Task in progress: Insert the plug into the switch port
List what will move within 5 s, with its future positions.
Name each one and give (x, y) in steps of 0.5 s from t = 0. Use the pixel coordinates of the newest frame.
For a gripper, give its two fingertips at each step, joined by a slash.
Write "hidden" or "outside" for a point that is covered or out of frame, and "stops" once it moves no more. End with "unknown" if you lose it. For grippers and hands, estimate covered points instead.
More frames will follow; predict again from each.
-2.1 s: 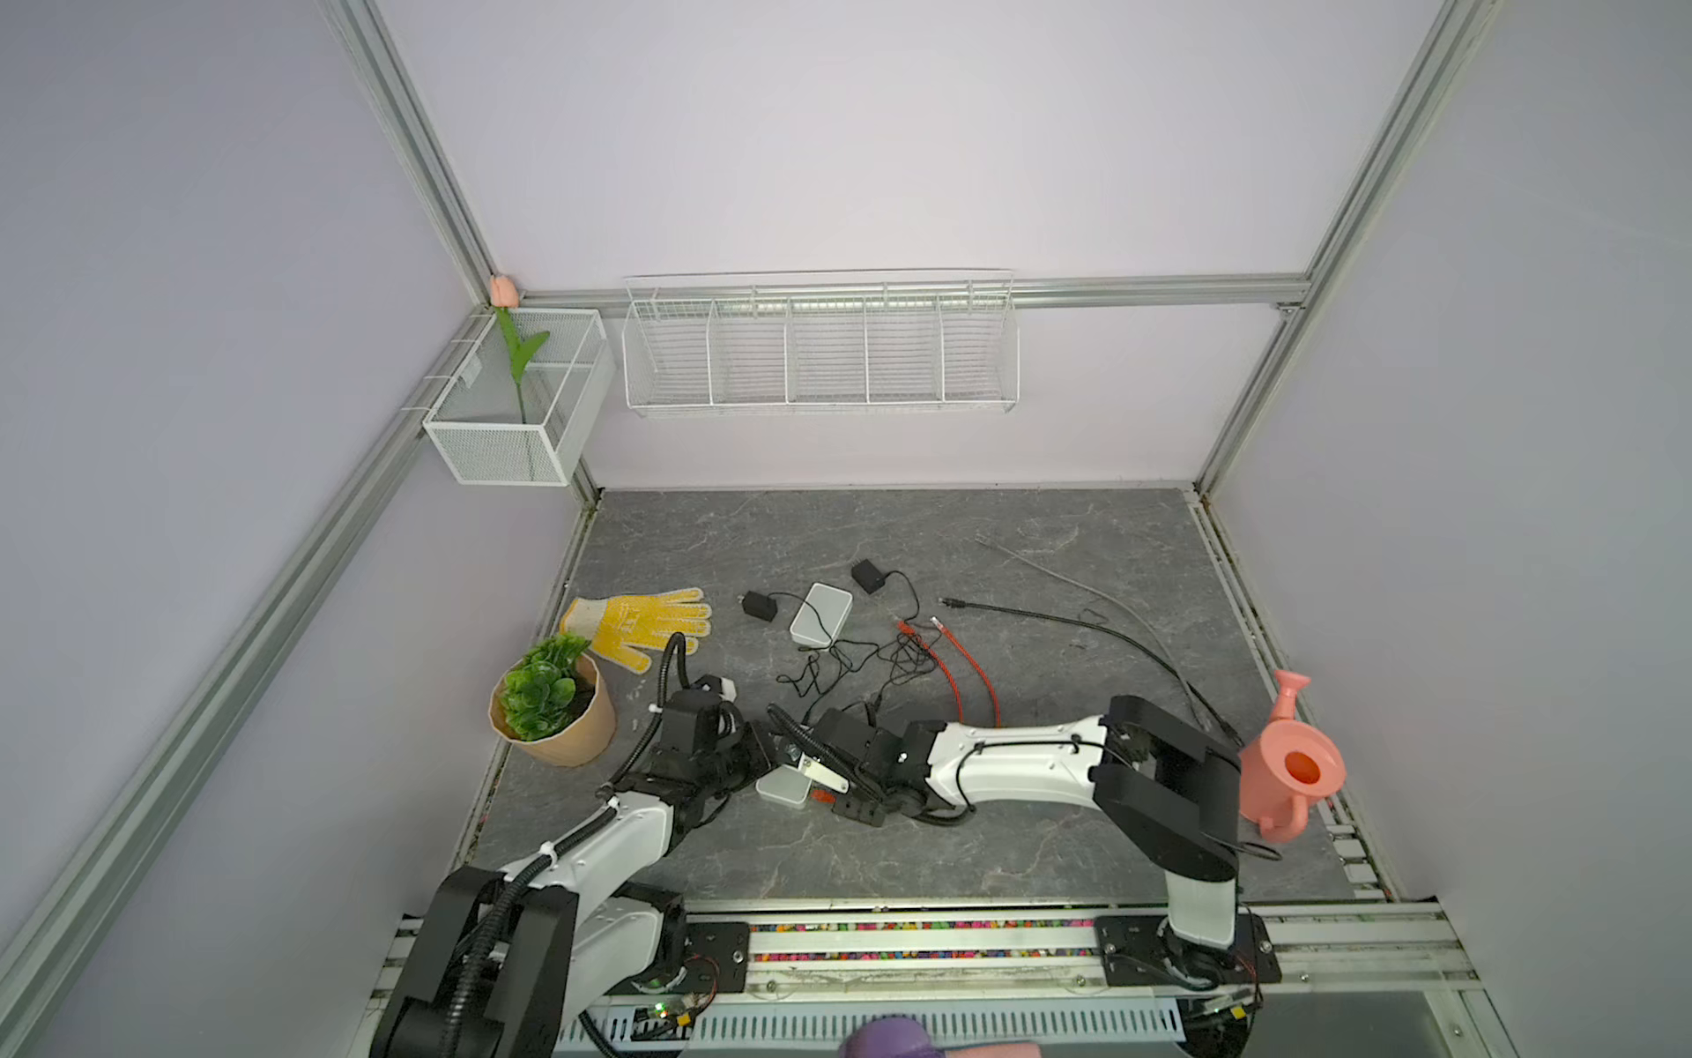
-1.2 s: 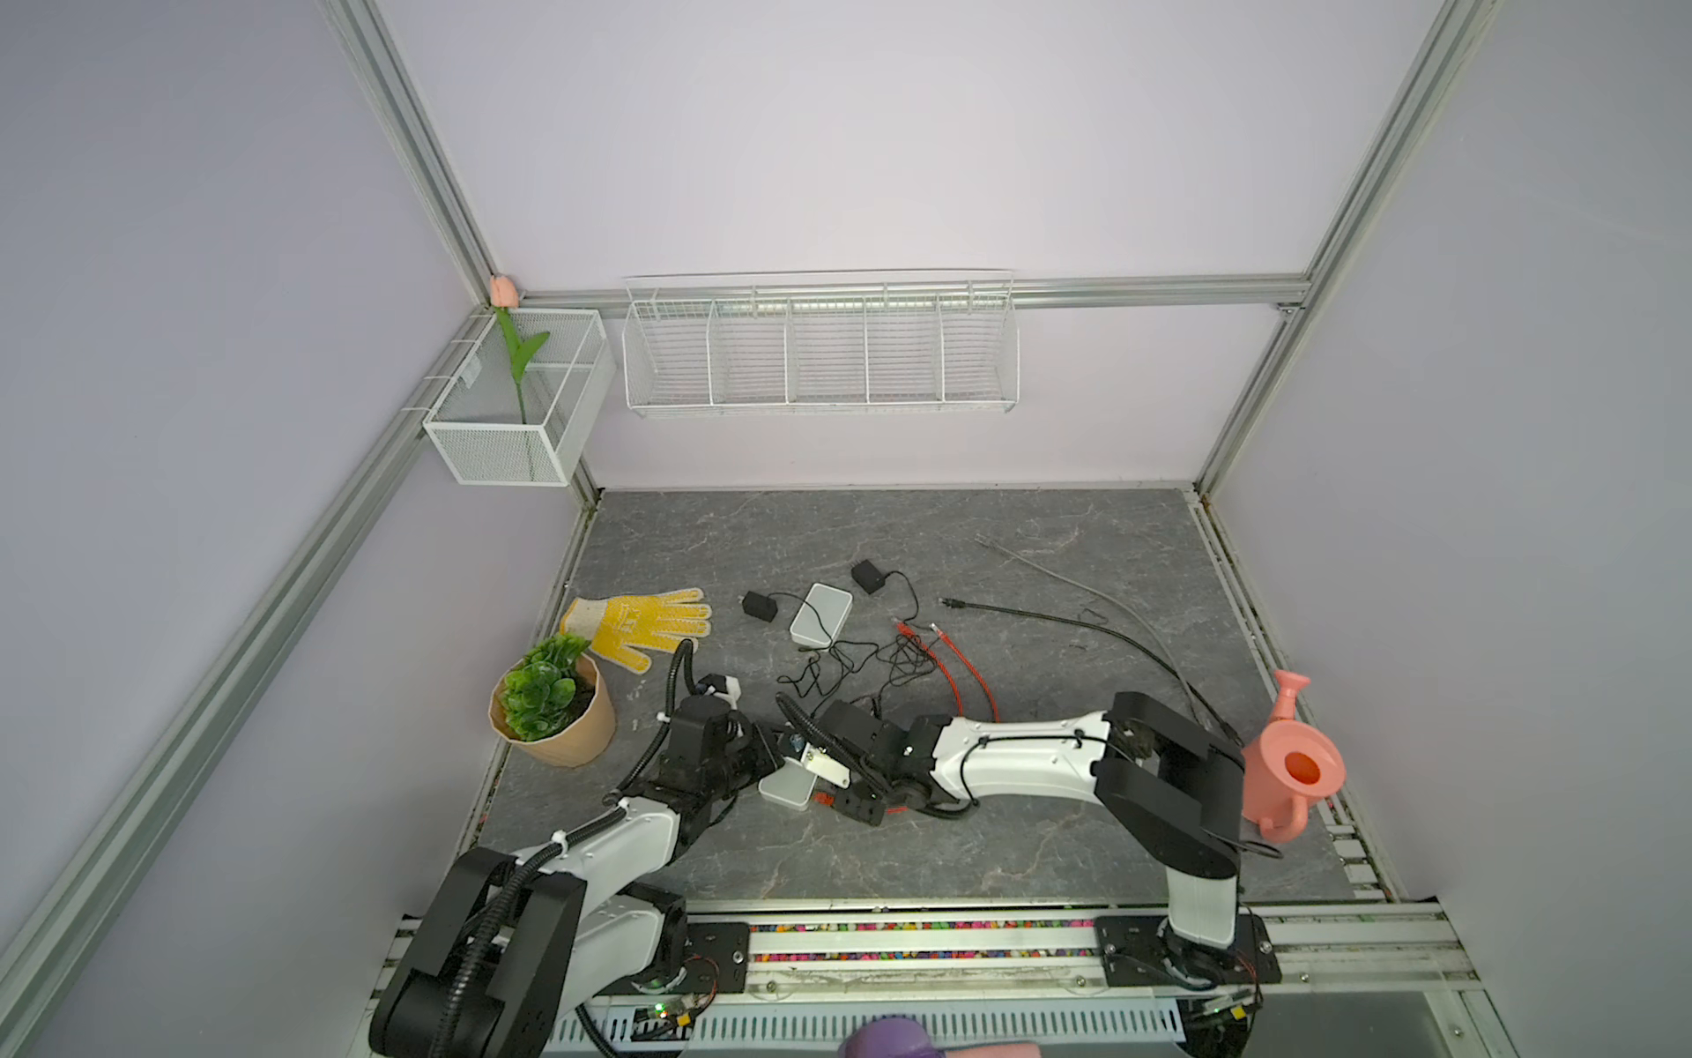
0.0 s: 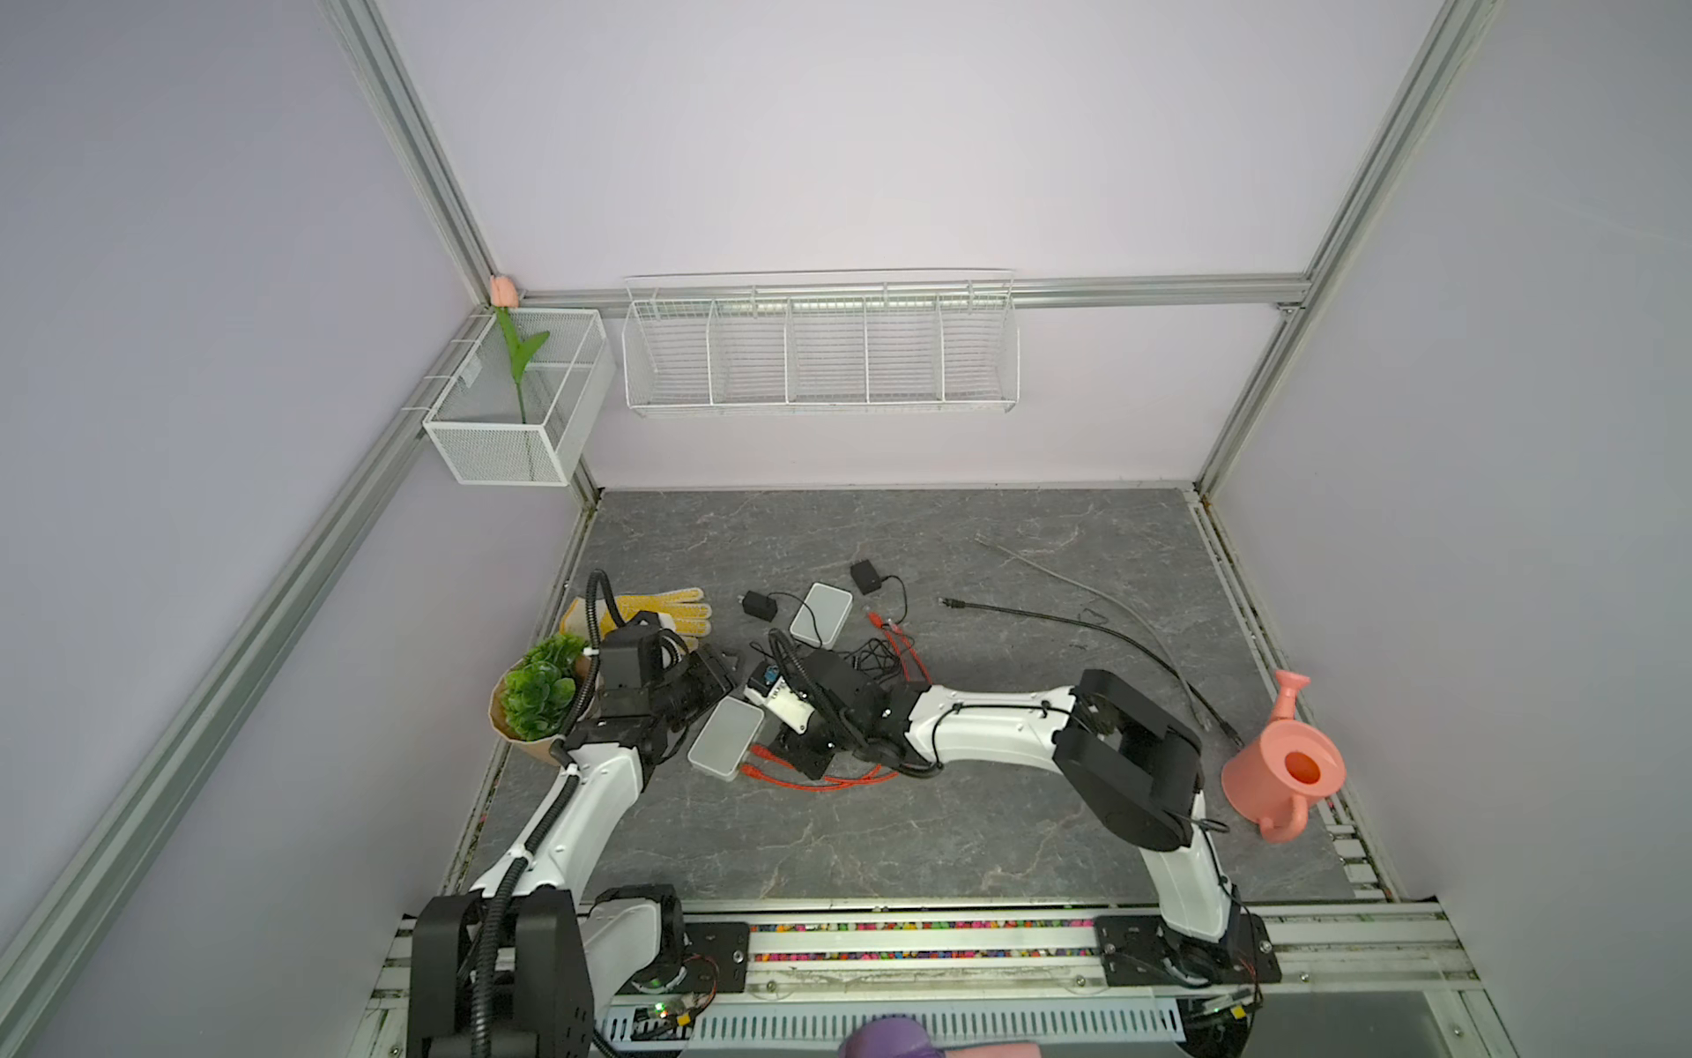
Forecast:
white network switch: (822, 616) (822, 616) (822, 616) (822, 616) (828, 619) (831, 606) (799, 552) (748, 593) (737, 608) (728, 616) (726, 622)
robot's left gripper: (714, 679)/(742, 656) (758, 632)/(789, 617) (824, 566)/(863, 559) (795, 604)/(851, 600) (802, 620)/(852, 623) (817, 621)/(858, 627) (762, 548)/(811, 547) (722, 615)/(774, 612) (706, 623)/(759, 620) (706, 635)/(759, 633) (702, 637)/(755, 635)
robot's right gripper: (771, 749)/(784, 729) (869, 646)/(884, 635) (911, 635)/(936, 624) (920, 643)/(946, 631) (924, 655)/(949, 644) (929, 651)/(954, 640) (884, 667)/(910, 654) (843, 709)/(866, 702) (843, 700)/(860, 696) (845, 707)/(863, 703) (845, 709)/(851, 708)

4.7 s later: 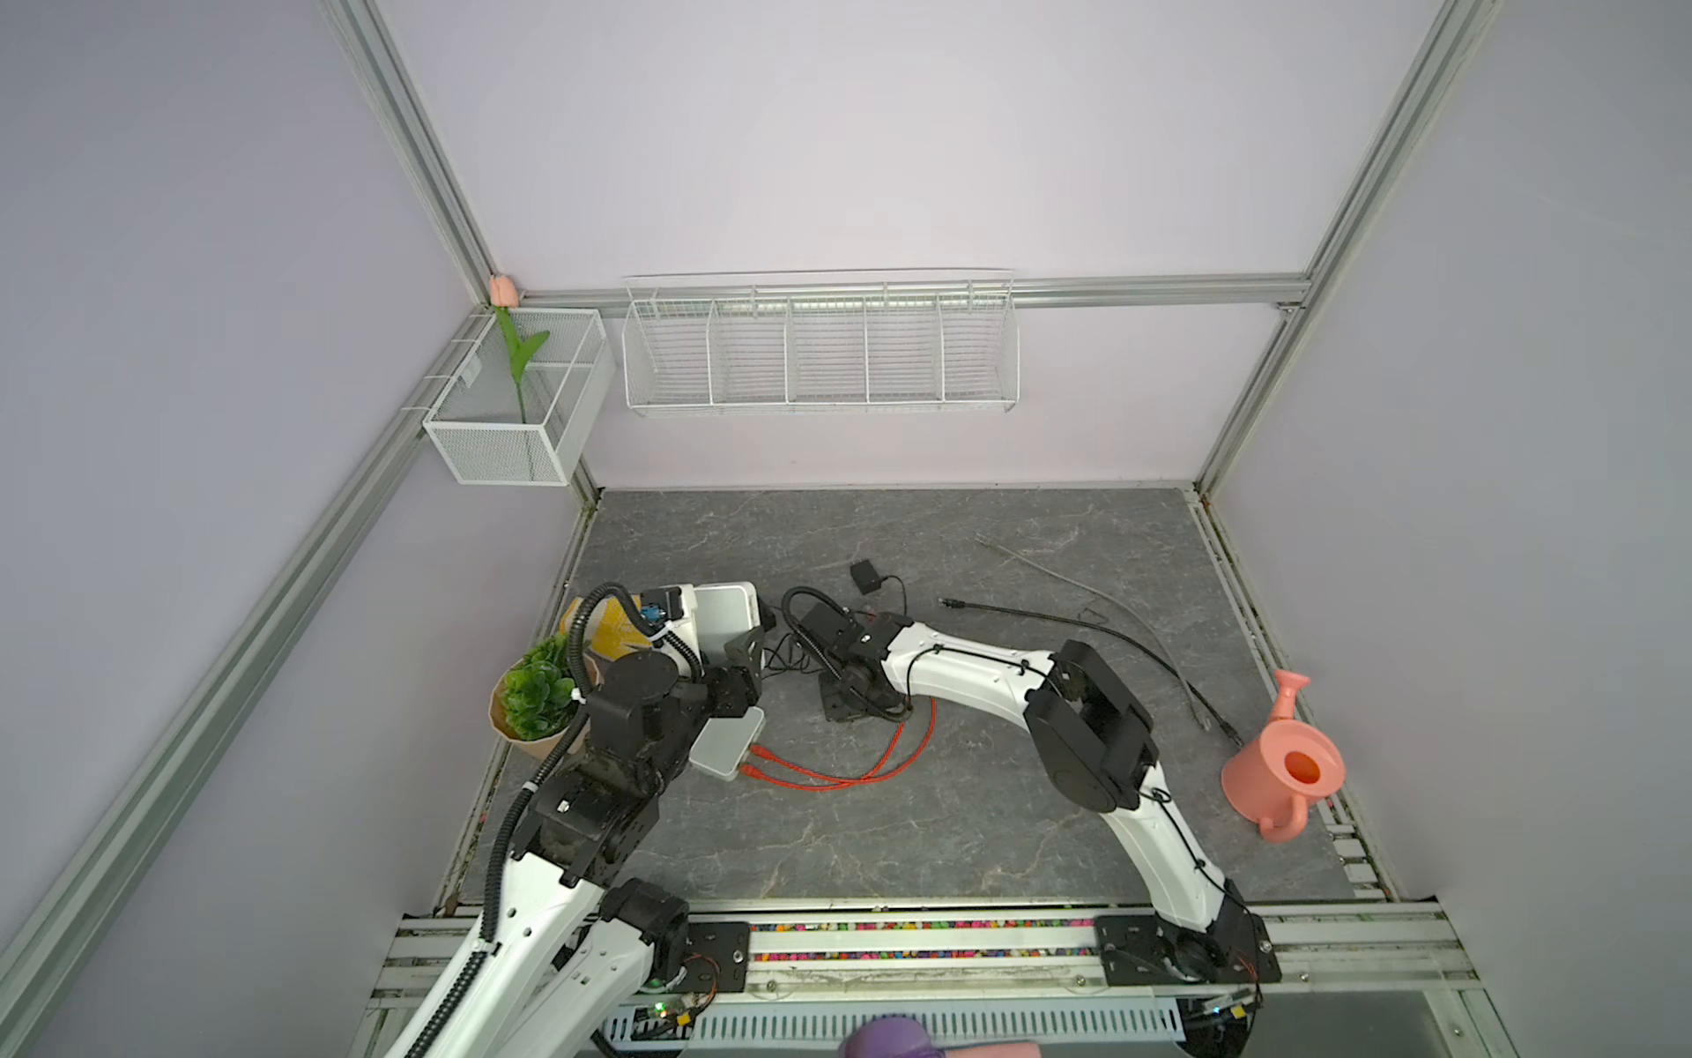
white network switch: (724, 619) (727, 624) (838, 713) (870, 752) (876, 751) (884, 742) stops
robot's left gripper: (703, 634)/(756, 632) (705, 638)/(759, 637) (842, 695)/(878, 725) (852, 750)/(889, 793) (850, 725)/(891, 766) stops
robot's right gripper: (846, 707)/(859, 704) (852, 710)/(855, 710) (914, 616)/(916, 615) (916, 646)/(917, 645) (900, 676)/(901, 675) (911, 688)/(912, 686) (894, 697)/(894, 695) stops

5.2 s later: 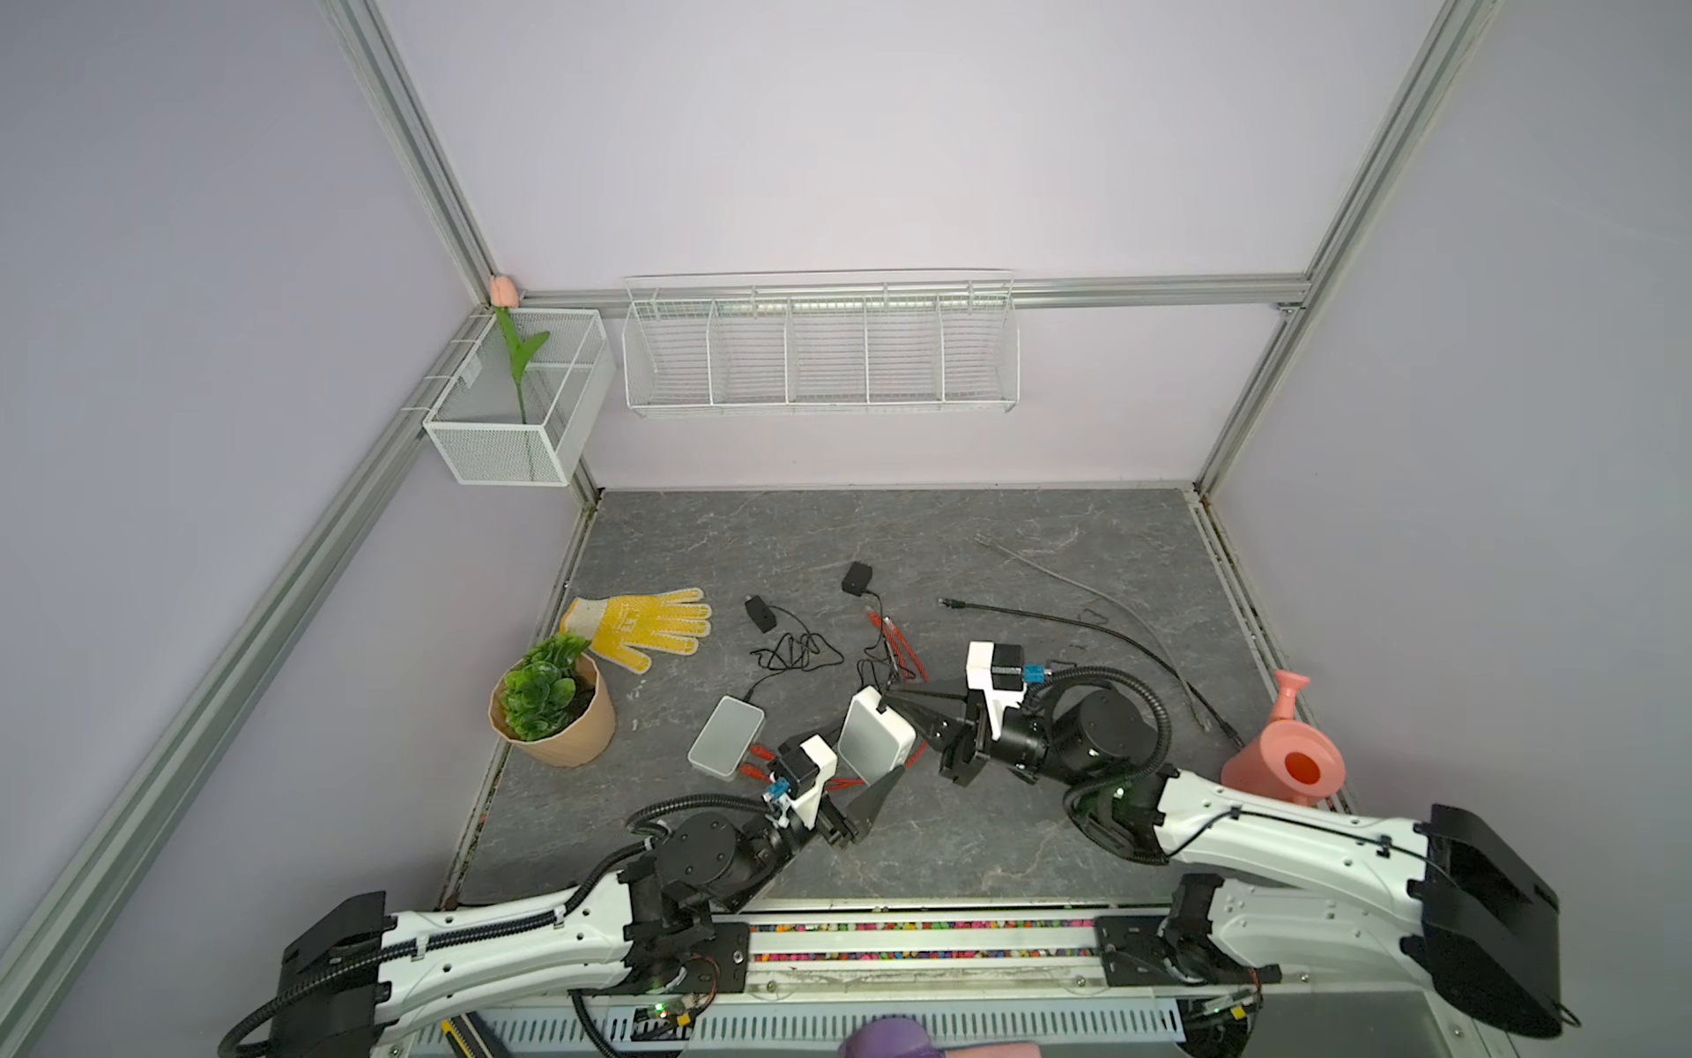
white network switch: (875, 735) (870, 738) (859, 738) (846, 719) (920, 643) (970, 674) (970, 672) (941, 682) (936, 694) stops
robot's left gripper: (854, 716)/(898, 762) (850, 717)/(893, 762) (839, 718)/(883, 761) (825, 704)/(873, 740) (891, 640)/(938, 659) (943, 674)/(984, 686) (949, 672)/(990, 681) (919, 684)/(961, 689) (894, 694)/(955, 697) (864, 647)/(919, 645) (899, 625)/(935, 631)
robot's right gripper: (883, 695)/(883, 693) (877, 698)/(877, 695) (865, 697)/(866, 695) (866, 719)/(879, 688) (1001, 644)/(1040, 621) (1021, 592)/(1053, 583) (987, 610)/(1012, 595) (978, 605)/(1000, 587) (955, 617)/(973, 598) (967, 608)/(969, 606) (972, 613)/(974, 610)

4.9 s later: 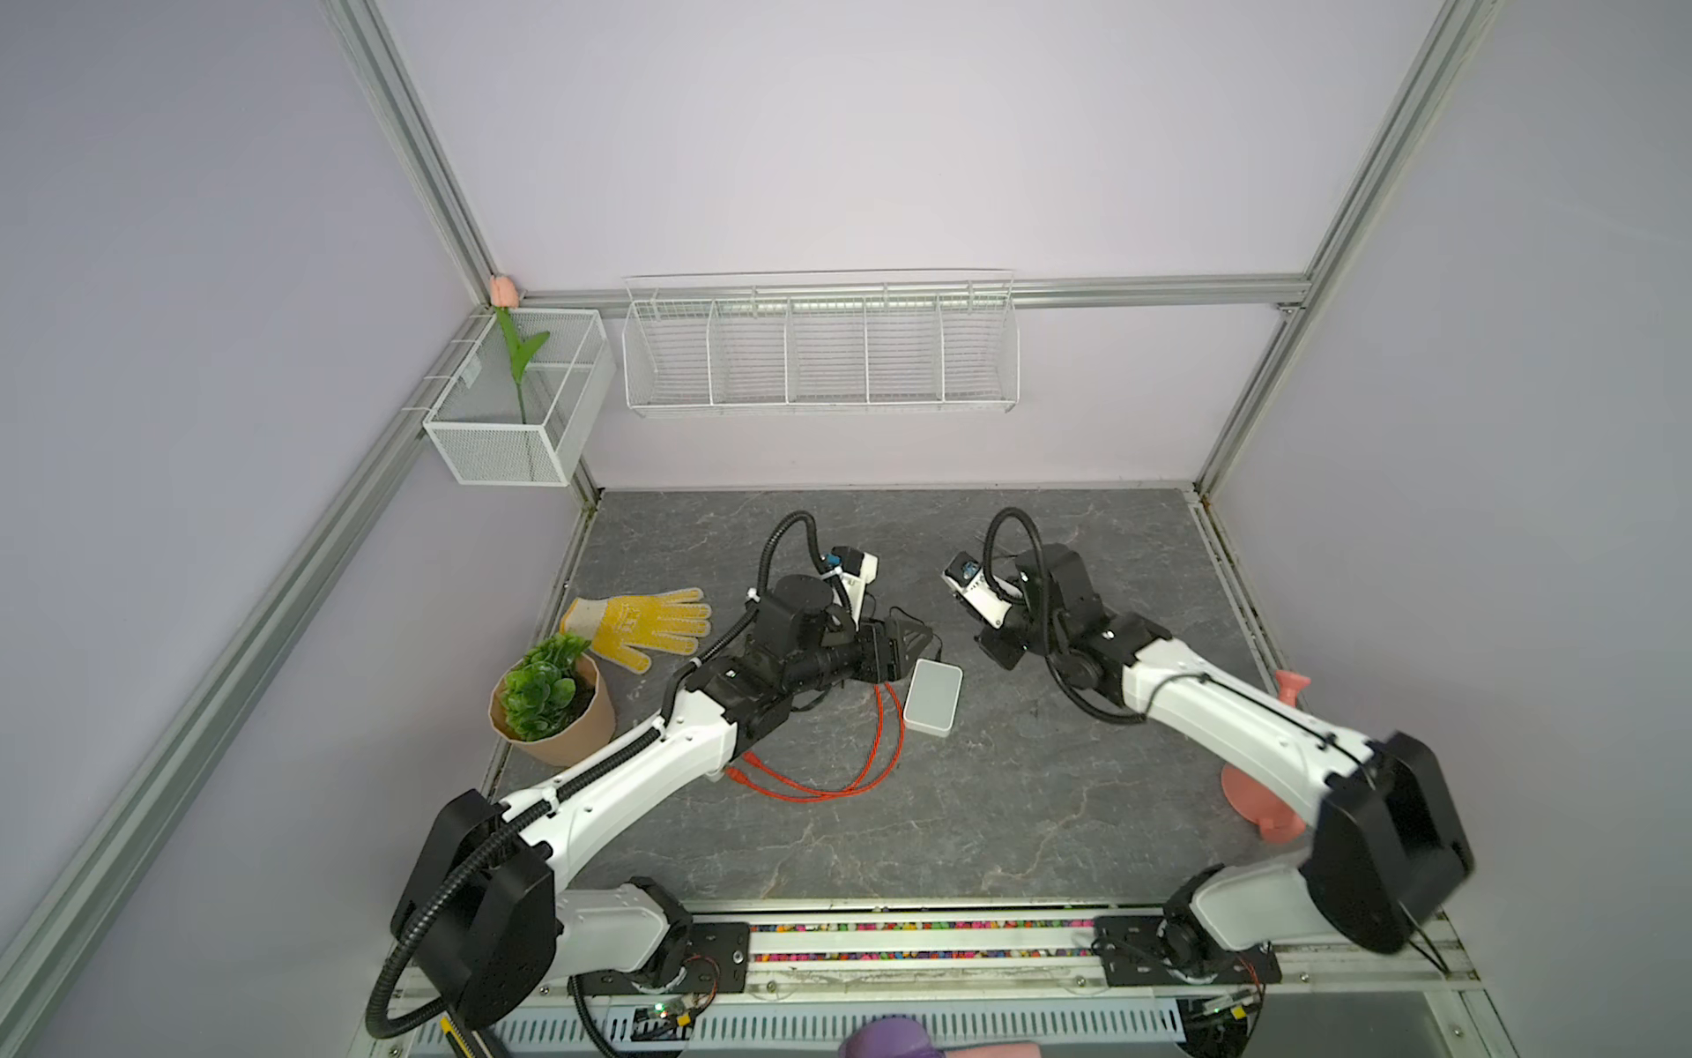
robot's left gripper: (889, 628)/(929, 633) (921, 621)/(949, 627) (934, 615)/(956, 618) (951, 622)/(957, 623) (950, 652)/(953, 655) (955, 649)/(956, 653) (956, 649)/(957, 653) (898, 623)/(933, 637) (901, 690)/(933, 693) stops
robot's right gripper: (972, 611)/(975, 608) (979, 628)/(982, 625) (964, 640)/(967, 636) (960, 655)/(975, 633) (969, 658)/(981, 628) (965, 683)/(970, 667) (970, 679)/(973, 670) (985, 680)/(987, 677) (1012, 710)/(1014, 707) (994, 726)/(996, 724) (989, 735)/(991, 732)

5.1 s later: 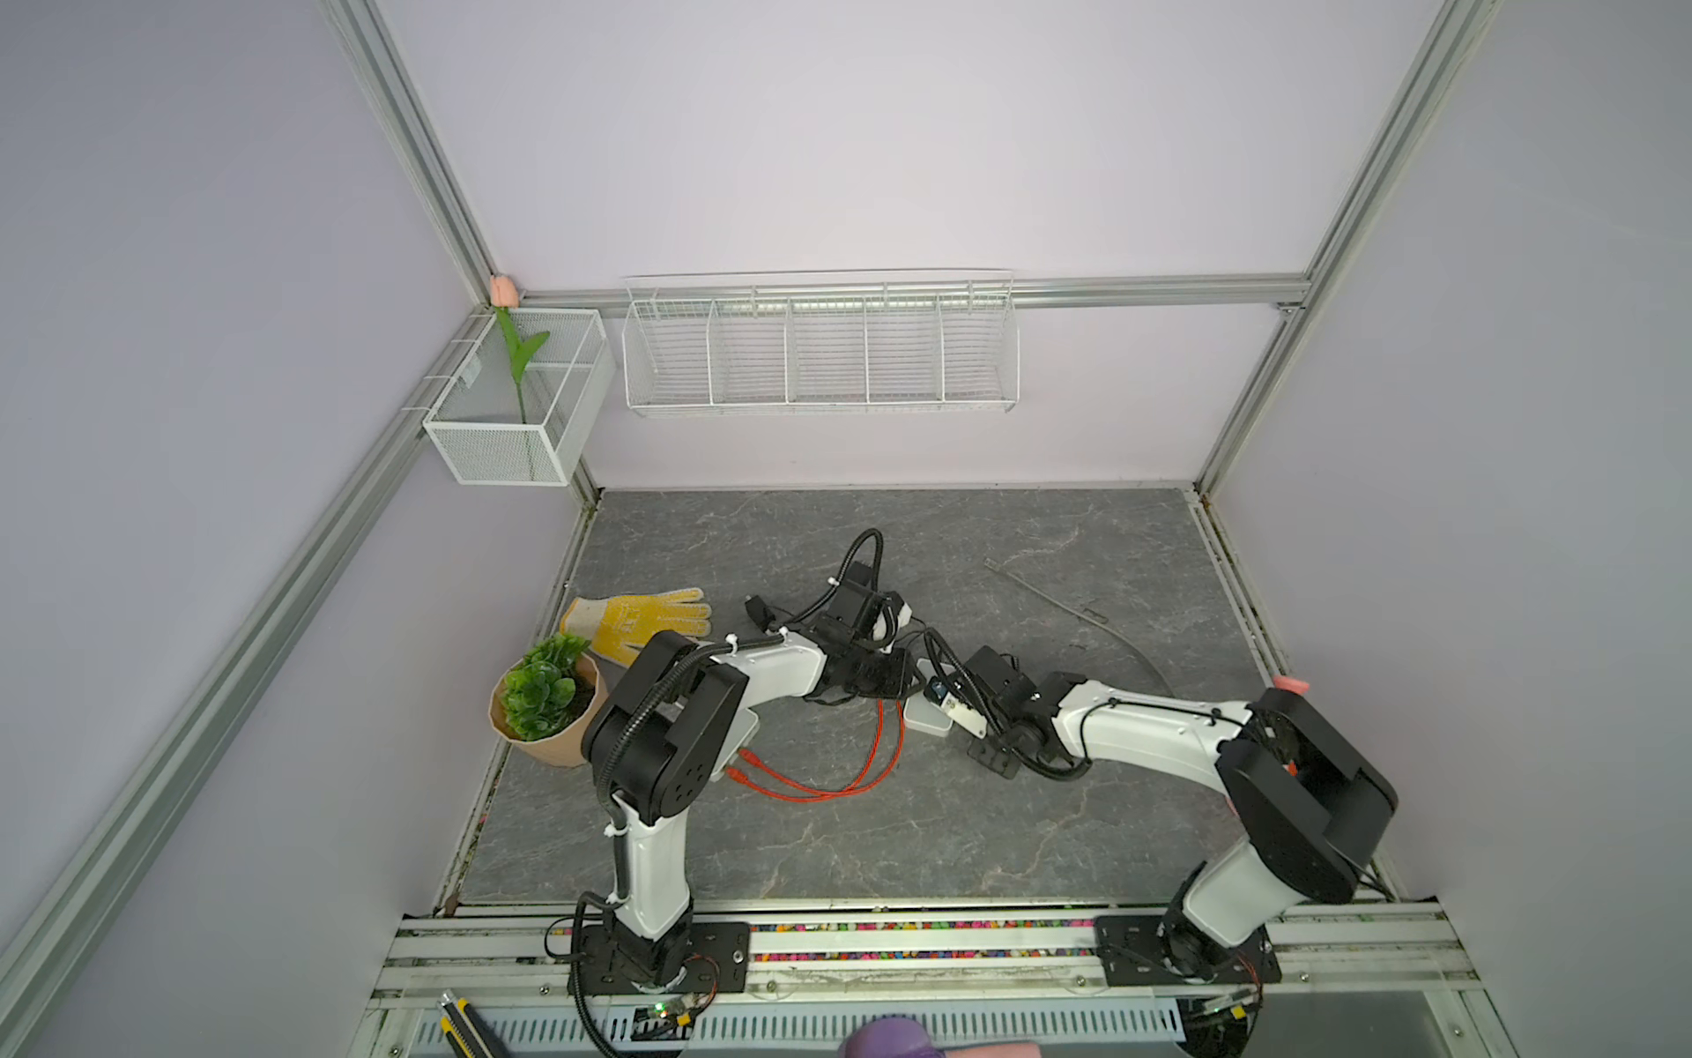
robot's right gripper: (989, 737)/(991, 734) (990, 733)/(991, 730) (988, 741)/(989, 738) (959, 739)/(960, 736) (958, 736)/(960, 733) (961, 729)/(962, 726) (961, 728)/(963, 725) (958, 732)/(960, 730) (952, 733)/(954, 731) stops

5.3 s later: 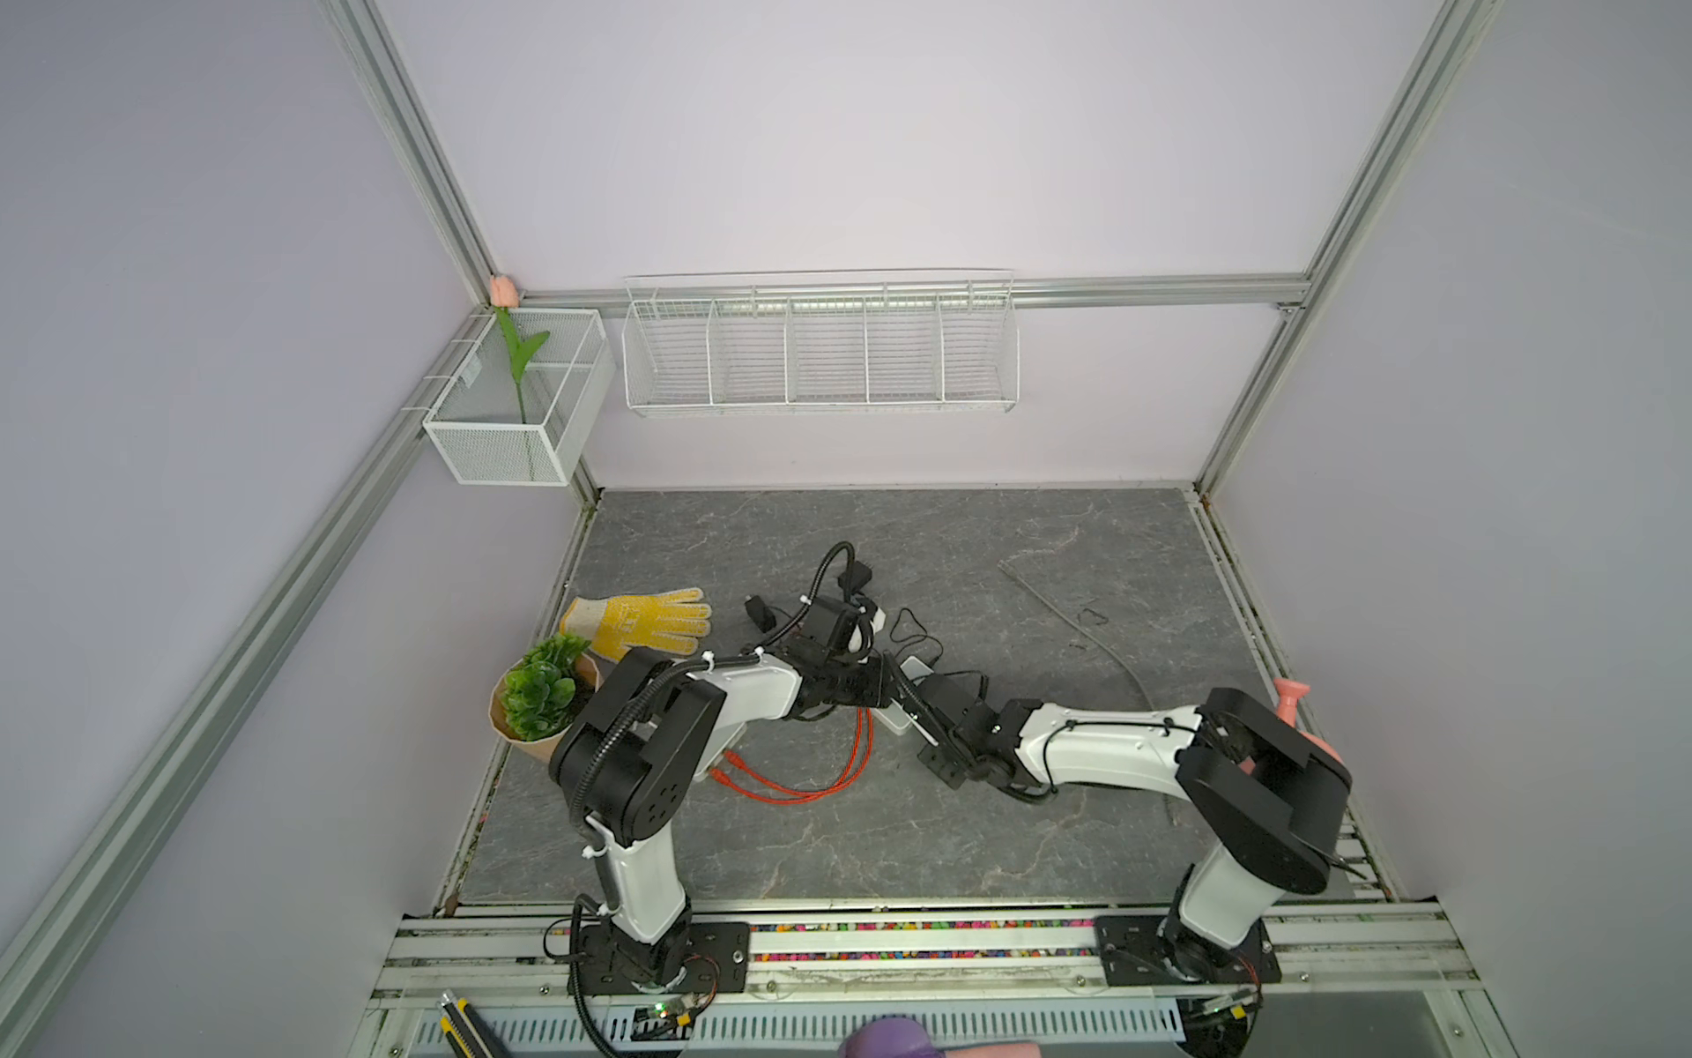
grey ethernet cable: (1124, 664) (1124, 669) (1126, 669) (1126, 669) (1125, 669) (1124, 669) (1110, 696) (1110, 732) (1110, 759) stops
robot's left gripper: (885, 690)/(907, 691) (885, 687)/(907, 689) (867, 702)/(898, 701) (854, 663)/(892, 662) (842, 666)/(881, 666) (828, 669)/(868, 669) (832, 657)/(870, 660) (868, 624)/(900, 624) (917, 584)/(947, 588) (938, 599)/(962, 601) (961, 604)/(966, 605)
robot's right gripper: (938, 737)/(940, 734) (934, 730)/(937, 728) (936, 678)/(958, 660) (1005, 582)/(1031, 574) (996, 576)/(1022, 567) (1001, 587)/(1018, 581) (1005, 602)/(1007, 600) (988, 573)/(991, 571) (978, 612)/(981, 609) (969, 620)/(972, 617) (960, 636)/(977, 615)

